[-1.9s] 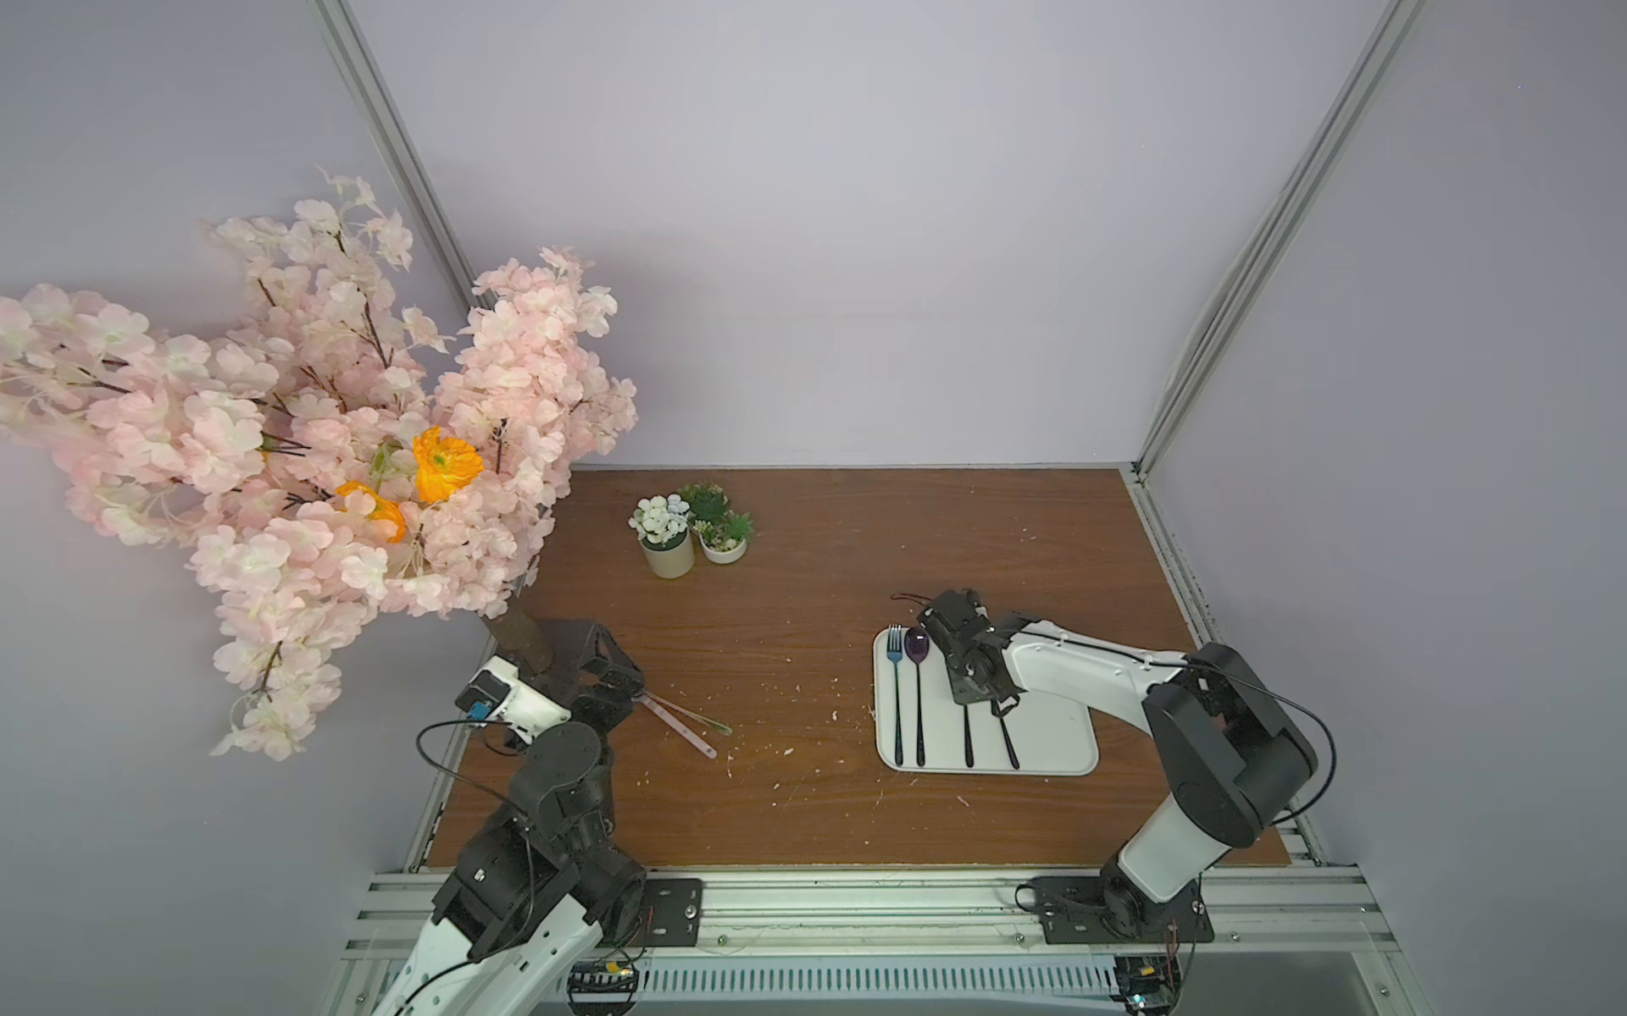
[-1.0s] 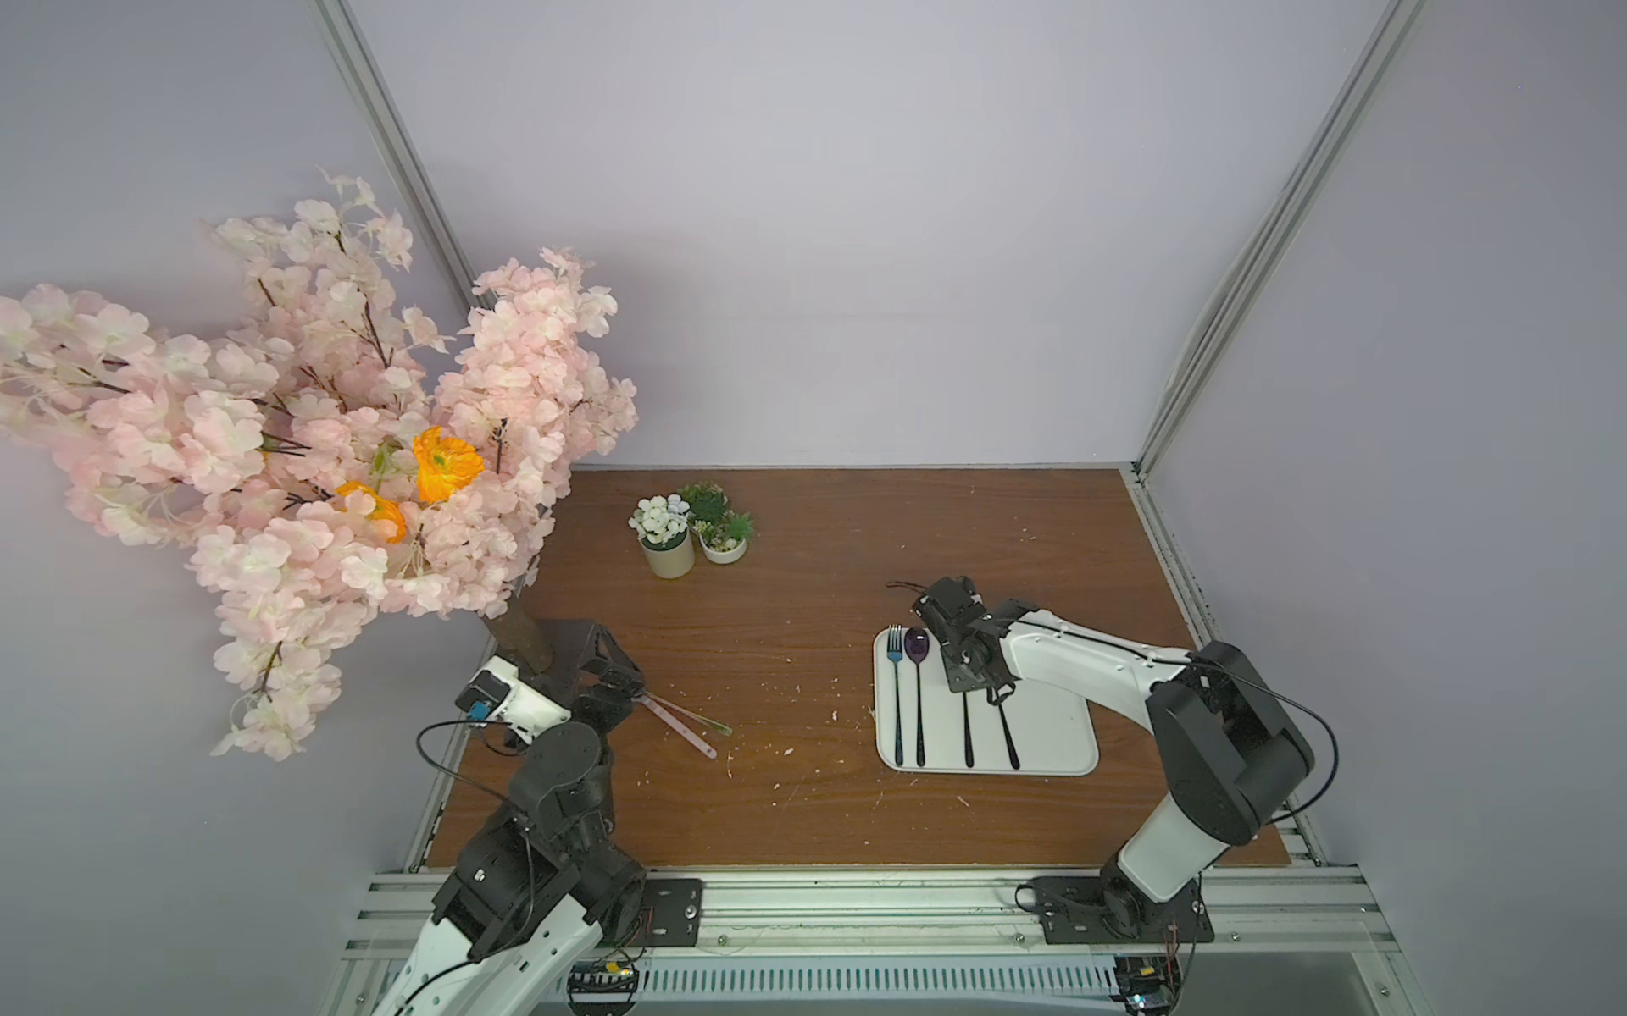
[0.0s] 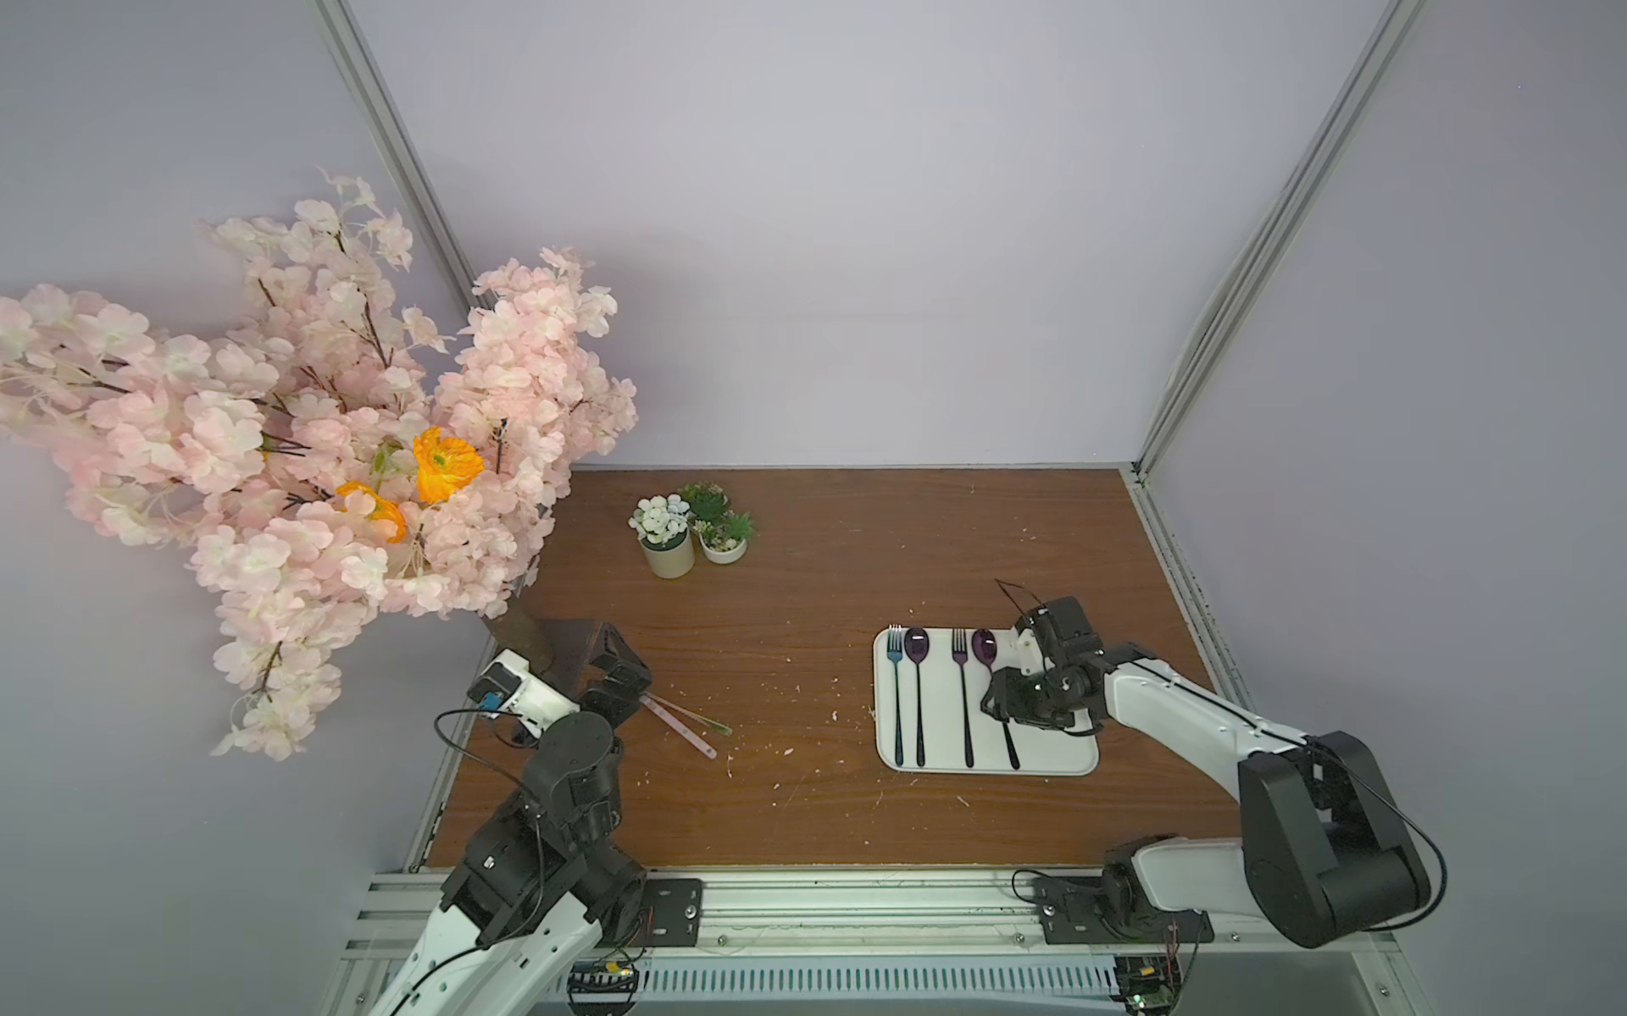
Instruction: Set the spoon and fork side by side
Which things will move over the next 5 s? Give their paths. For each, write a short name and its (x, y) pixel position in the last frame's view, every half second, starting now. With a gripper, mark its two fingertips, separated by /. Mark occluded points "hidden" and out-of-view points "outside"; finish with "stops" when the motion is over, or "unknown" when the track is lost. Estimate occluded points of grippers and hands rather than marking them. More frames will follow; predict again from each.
green-handled fork: (666, 701) (666, 701) (666, 701) (666, 701) (666, 701) (666, 701) (666, 701) (666, 701) (666, 701) (669, 698) (745, 668)
robot's left gripper: (552, 675)/(607, 628) (553, 675)/(608, 628) (553, 675)/(608, 628) (553, 675)/(608, 628) (553, 675)/(607, 628) (466, 669)/(525, 614) (418, 686)/(475, 627) (432, 685)/(491, 627) (433, 687)/(492, 629) (434, 686)/(493, 628) (466, 670)/(526, 616)
robot's right gripper: (982, 706)/(1012, 713) (967, 705)/(995, 712) (974, 705)/(1000, 712) (979, 707)/(1007, 707) (978, 705)/(1009, 702) (808, 652)/(836, 634) (666, 734)/(682, 711) (671, 720)/(685, 701) (680, 717)/(690, 704) (688, 705)/(688, 705) (727, 689)/(727, 689)

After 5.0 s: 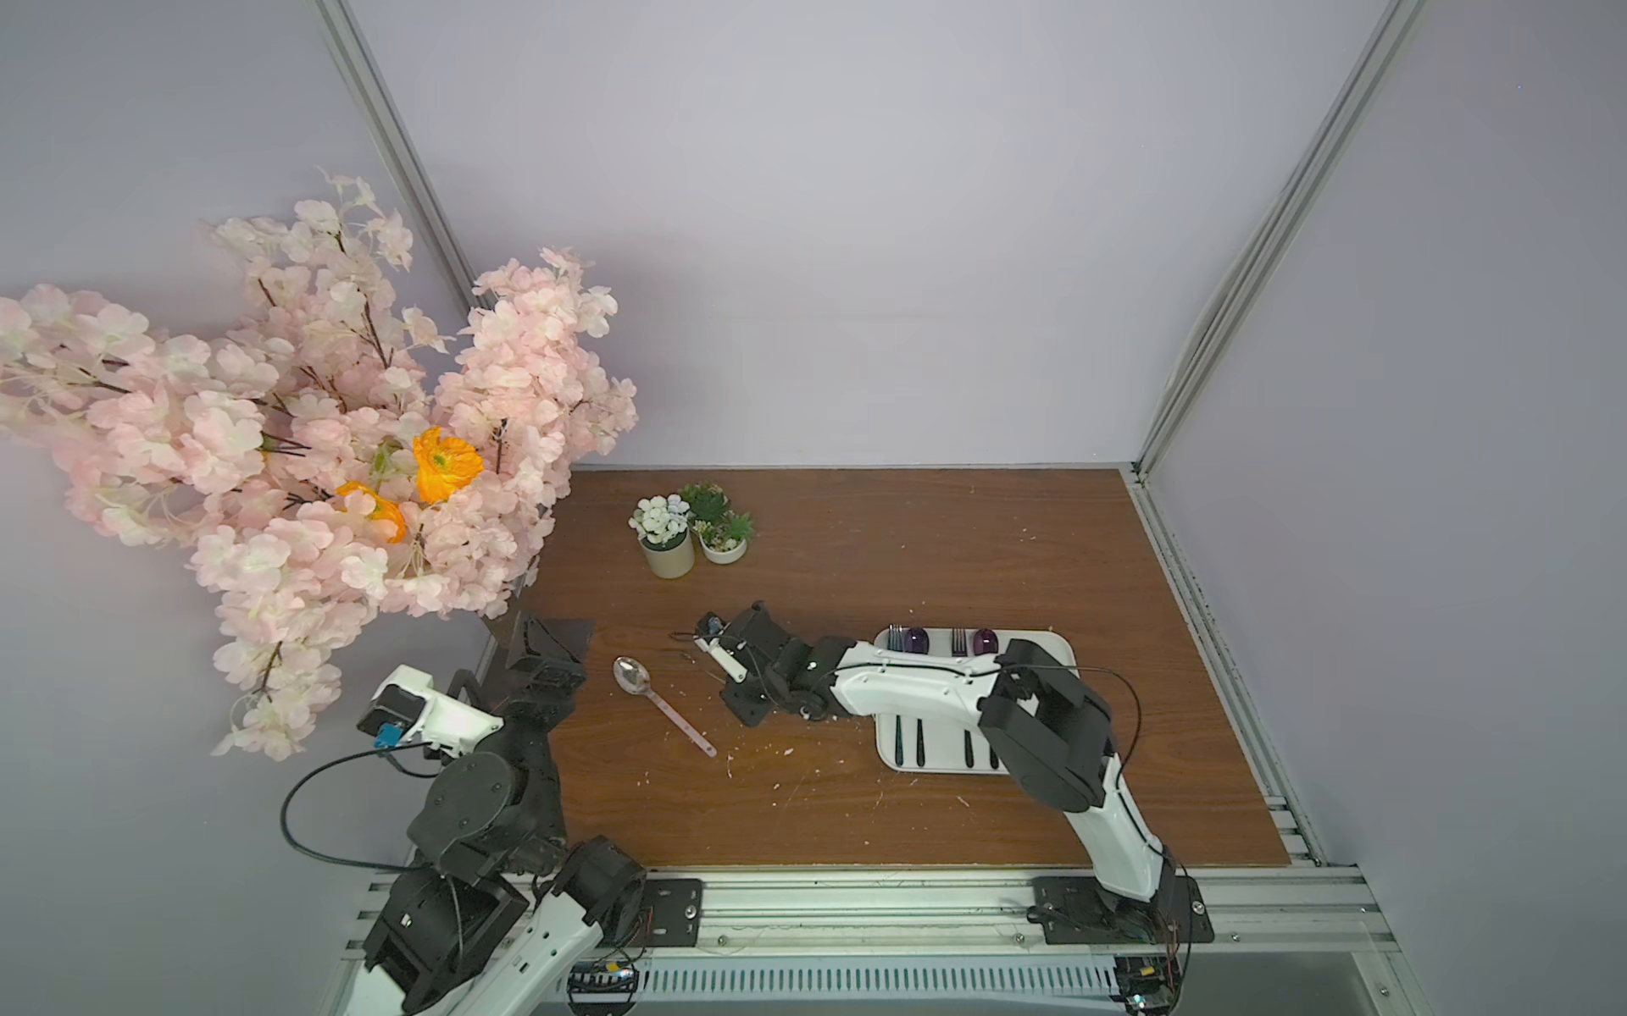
green-handled fork: (750, 665) (760, 671) (760, 671) (760, 671) (758, 676) (793, 700) (813, 709) (889, 684) (1030, 699) stops
robot's left gripper: (469, 670)/(529, 616) (505, 660)/(564, 612) (508, 660)/(569, 612) (492, 663)/(552, 613) (480, 670)/(539, 619) (480, 672)/(539, 621) (480, 675)/(539, 624) (483, 672)/(542, 622) stops
robot's right gripper: (731, 686)/(731, 686) (784, 675)/(784, 675) (743, 680)/(759, 662) (738, 683)/(749, 664) (746, 672)/(746, 672) (789, 713)/(790, 713) (801, 696)/(801, 696) (884, 648)/(884, 648) (1024, 678)/(1024, 678) stops

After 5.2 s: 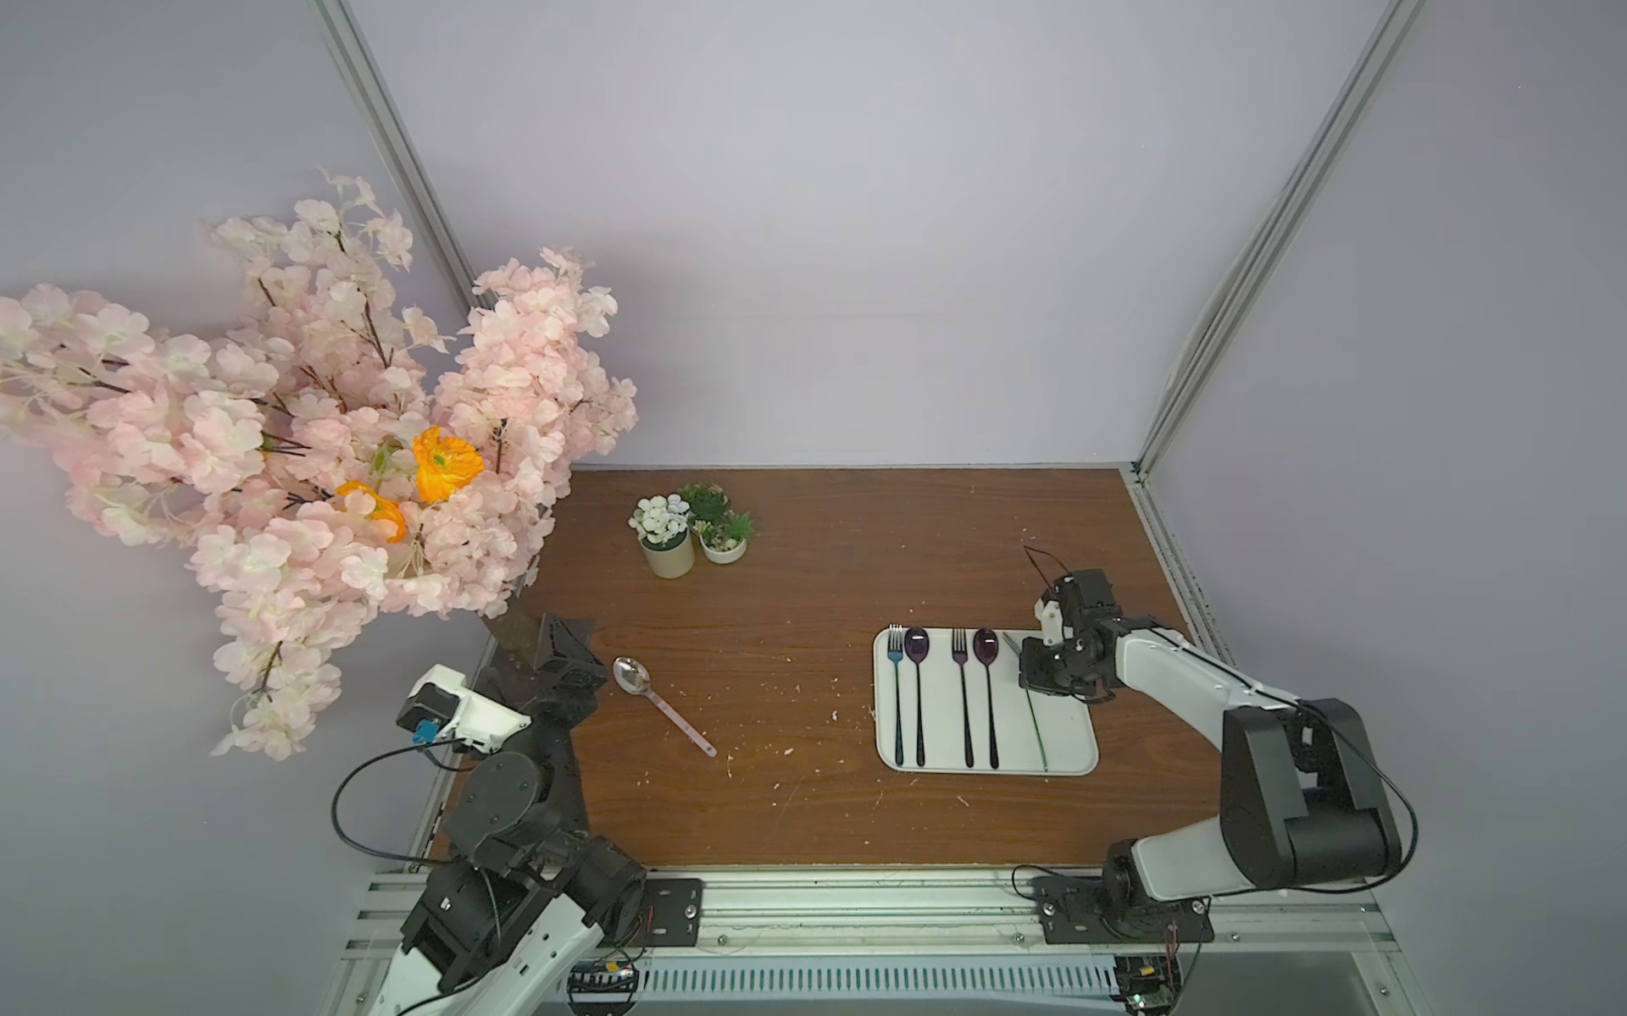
robot's left gripper: (493, 668)/(553, 618) (493, 668)/(553, 618) (496, 666)/(556, 617) (496, 666)/(556, 617) (497, 666)/(557, 617) (497, 666)/(557, 617) (503, 661)/(565, 613) (431, 666)/(495, 608) (394, 681)/(456, 619) stops
robot's right gripper: (1024, 678)/(1025, 679) (1020, 684)/(1038, 688) (1019, 663)/(1032, 666) (1027, 661)/(1027, 661) (1012, 666)/(1015, 668) (1024, 667)/(1035, 672) (1007, 637)/(1042, 641) (800, 680)/(835, 647) (657, 726)/(682, 690) (654, 728)/(672, 705) (667, 715)/(671, 710)

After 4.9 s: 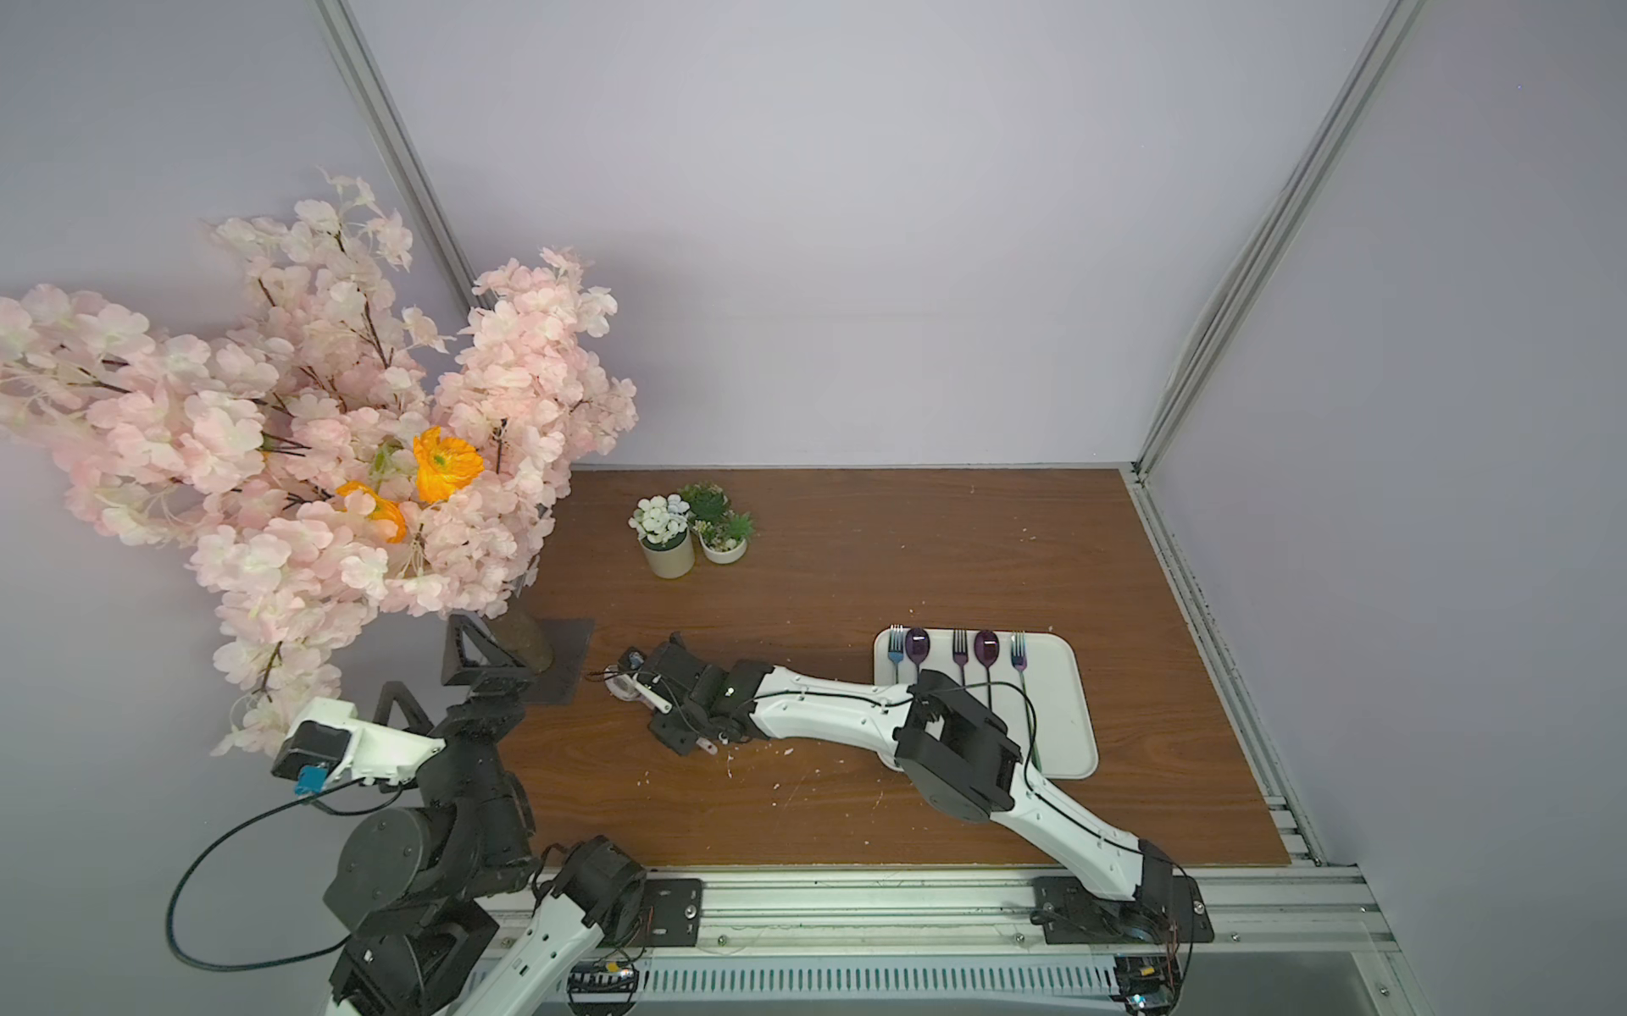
pink-handled spoon: (656, 706) (696, 689) (834, 643) (1008, 668) (1047, 692) stops
robot's left gripper: (398, 681)/(460, 619) (423, 668)/(486, 610) (488, 643)/(552, 595) (499, 643)/(562, 595) (486, 654)/(546, 604) (485, 656)/(547, 606) (484, 657)/(546, 606) (483, 658)/(546, 607) (487, 656)/(550, 605) (547, 632)/(612, 589) (546, 648)/(604, 604)
robot's right gripper: (663, 718)/(669, 710) (702, 699)/(705, 696) (839, 657)/(843, 656) (1018, 682)/(1023, 683) (1047, 704)/(1051, 705) (1045, 702)/(1049, 703) (1047, 703)/(1054, 704) (1047, 706)/(1056, 707) (1040, 696)/(1069, 701) (1034, 664)/(1099, 680) (1038, 708)/(1104, 720)

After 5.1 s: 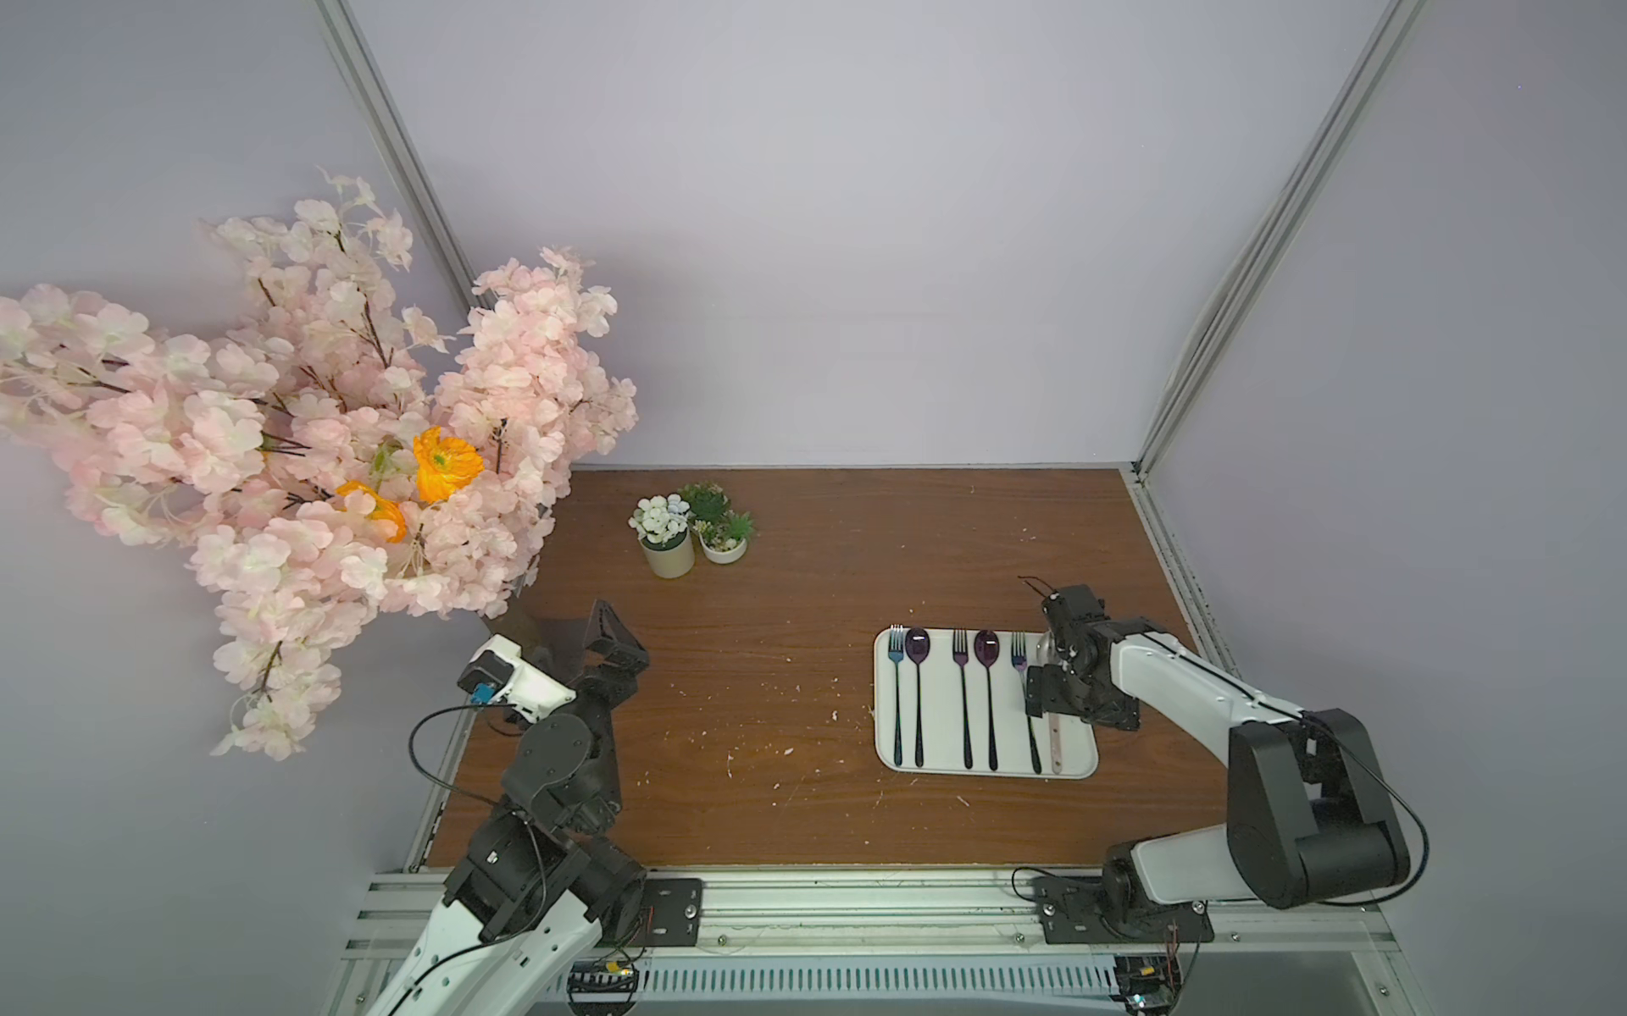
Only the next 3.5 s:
robot's left gripper: (543, 649)/(601, 605) (534, 654)/(589, 608) (533, 655)/(589, 608) (538, 655)/(593, 609) (603, 622)/(672, 591) (595, 631)/(662, 613) (603, 627)/(667, 617) (608, 602)/(671, 593)
robot's right gripper: (1039, 707)/(1105, 719) (1045, 708)/(1101, 719) (1051, 710)/(1101, 719) (1054, 689)/(1112, 701) (1037, 582)/(1102, 588) (1026, 585)/(1090, 578) (1026, 600)/(1088, 596) (1032, 584)/(1094, 582)

